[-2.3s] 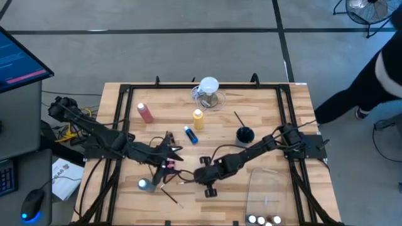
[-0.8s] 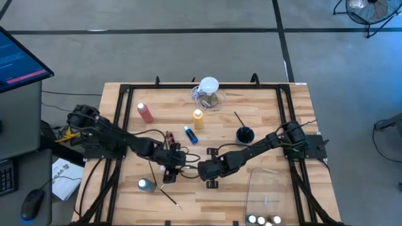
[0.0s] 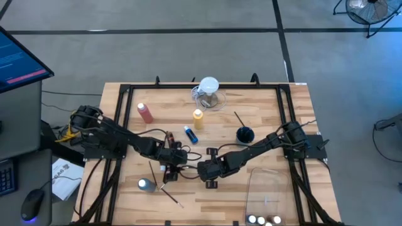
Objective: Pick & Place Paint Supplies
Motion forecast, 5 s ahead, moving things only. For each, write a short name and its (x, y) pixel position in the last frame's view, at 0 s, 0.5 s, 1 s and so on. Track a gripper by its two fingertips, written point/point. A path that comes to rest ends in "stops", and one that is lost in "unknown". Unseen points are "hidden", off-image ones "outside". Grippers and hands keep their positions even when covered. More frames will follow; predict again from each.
robot's left gripper: (185, 162)/(185, 168) (185, 164)/(185, 170) (183, 168)/(183, 168) (181, 171)/(181, 171) (182, 171)/(182, 171) (187, 172)/(187, 172) (189, 171)/(189, 171) (189, 171)/(189, 171) (189, 170)/(189, 170) (189, 165)/(188, 169) (175, 161)/(173, 167)
robot's right gripper: (204, 168)/(204, 168) (203, 167)/(203, 167) (204, 167)/(204, 167) (205, 172)/(205, 172) (195, 175)/(195, 167) (190, 175)/(191, 164) (192, 175)/(192, 167) (197, 175)/(197, 171) (198, 172)/(198, 171) (193, 173)/(193, 173) (188, 176)/(188, 176)

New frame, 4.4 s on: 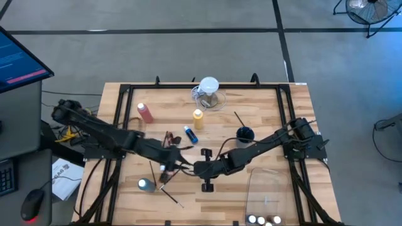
thin black paintbrush: (192, 170) (193, 171) (202, 157) (201, 154) (200, 150) (200, 147) (200, 147) (199, 146) (200, 141) (220, 129) (238, 134)
robot's left gripper: (190, 166)/(190, 169) (176, 162)/(174, 168) (182, 143)/(181, 150) (198, 138)/(197, 149) (200, 138)/(199, 149) (206, 141)/(205, 151) (204, 143)/(203, 150) (204, 146)/(204, 146) (201, 138)/(201, 138) (227, 130)/(227, 130) (242, 131)/(242, 131)
robot's right gripper: (195, 172)/(195, 172) (186, 177)/(186, 177) (200, 154)/(200, 154) (196, 155)/(196, 155) (195, 152)/(195, 152) (195, 152)/(195, 152) (195, 151)/(195, 151) (196, 150)/(196, 148) (218, 162)/(217, 154) (229, 167)/(228, 157) (255, 168)/(252, 158)

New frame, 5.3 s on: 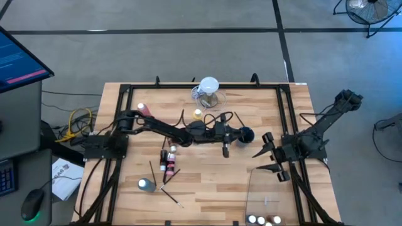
robot's left gripper: (246, 133)/(246, 133) (246, 130)/(246, 131) (246, 131)/(246, 131) (245, 128)/(246, 134) (244, 130)/(245, 142) (210, 153)/(208, 164) (192, 148)/(190, 158) (189, 155)/(186, 164) (185, 163)/(182, 174) (185, 157)/(182, 168) (183, 135)/(185, 144)
robot's right gripper: (256, 168)/(253, 159) (256, 168)/(253, 158) (256, 168)/(253, 158) (256, 168)/(253, 158) (256, 168)/(253, 158) (251, 157)/(248, 148) (235, 146)/(234, 136) (218, 148)/(217, 138) (206, 149)/(204, 140) (218, 159)/(216, 151) (223, 166)/(222, 157)

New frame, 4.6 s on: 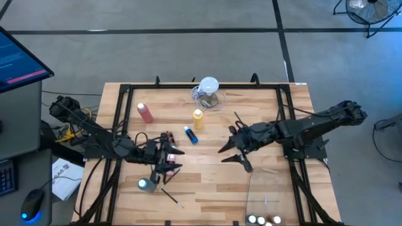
blue paint bottle: (191, 135) (191, 135) (191, 135) (191, 135) (191, 135) (191, 135) (191, 135) (191, 135) (192, 137) (193, 143) (193, 143)
yellow paint bottle: (198, 119) (198, 119) (198, 119) (198, 119) (198, 119) (198, 119) (198, 119) (198, 119) (198, 119) (201, 127) (203, 131)
robot's left gripper: (185, 154)/(183, 165) (182, 131)/(184, 139) (186, 137)/(185, 147) (178, 124)/(181, 131) (177, 125)/(181, 130) (178, 137)/(180, 144) (181, 115)/(184, 123) (190, 123)/(192, 130) (189, 131)/(191, 137) (187, 141)/(187, 148) (185, 140)/(186, 147)
robot's right gripper: (221, 162)/(218, 154) (224, 167)/(222, 159) (220, 175)/(218, 166) (213, 168)/(212, 159) (214, 169)/(213, 161) (209, 170)/(208, 162) (208, 169)/(207, 161) (209, 171)/(208, 163) stops

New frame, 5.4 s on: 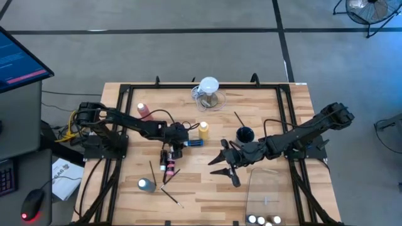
blue paint bottle: (193, 143) (191, 146) (188, 162) (190, 164) (194, 168) (196, 170) (197, 172) (199, 172) (199, 172) (201, 181) (214, 182)
robot's left gripper: (186, 142)/(186, 146) (183, 145)/(183, 149) (181, 160)/(180, 163) (181, 162)/(181, 166) (186, 166)/(186, 170) (188, 167)/(187, 170) (188, 169)/(187, 172) (192, 168)/(191, 171) (192, 168)/(191, 172) (187, 165)/(184, 172) (184, 158)/(182, 165)
robot's right gripper: (210, 173)/(208, 165) (210, 173)/(209, 165) (203, 178)/(202, 170) (197, 176)/(197, 170) (196, 178)/(196, 169) (198, 179)/(198, 169) (197, 175)/(197, 166) (197, 176)/(198, 167) (198, 174)/(198, 170) (200, 184)/(199, 179) (212, 187)/(213, 182)

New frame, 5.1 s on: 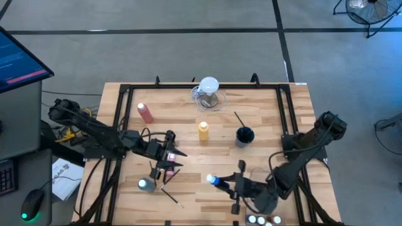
blue paint bottle: (217, 182) (242, 186) (238, 183) (228, 178) (211, 213) (226, 196) (234, 174) (222, 168) (216, 165) (213, 165) (211, 164)
robot's left gripper: (186, 158)/(184, 164) (193, 158)/(191, 165) (214, 171)/(212, 178) (210, 173)/(206, 179) (207, 177)/(202, 183) (202, 187)/(198, 193) (215, 162)/(214, 170) (217, 164)/(215, 177) (218, 161)/(215, 175) (217, 163)/(215, 175) (218, 164)/(217, 171)
robot's right gripper: (215, 185)/(216, 180) (239, 188)/(240, 184) (235, 184)/(237, 180) (225, 175)/(228, 170) (207, 219)/(206, 212) (216, 211)/(215, 204) (226, 170)/(225, 165) (222, 171)/(221, 166) (212, 168)/(212, 163) (210, 166)/(210, 161) (209, 164)/(209, 159)

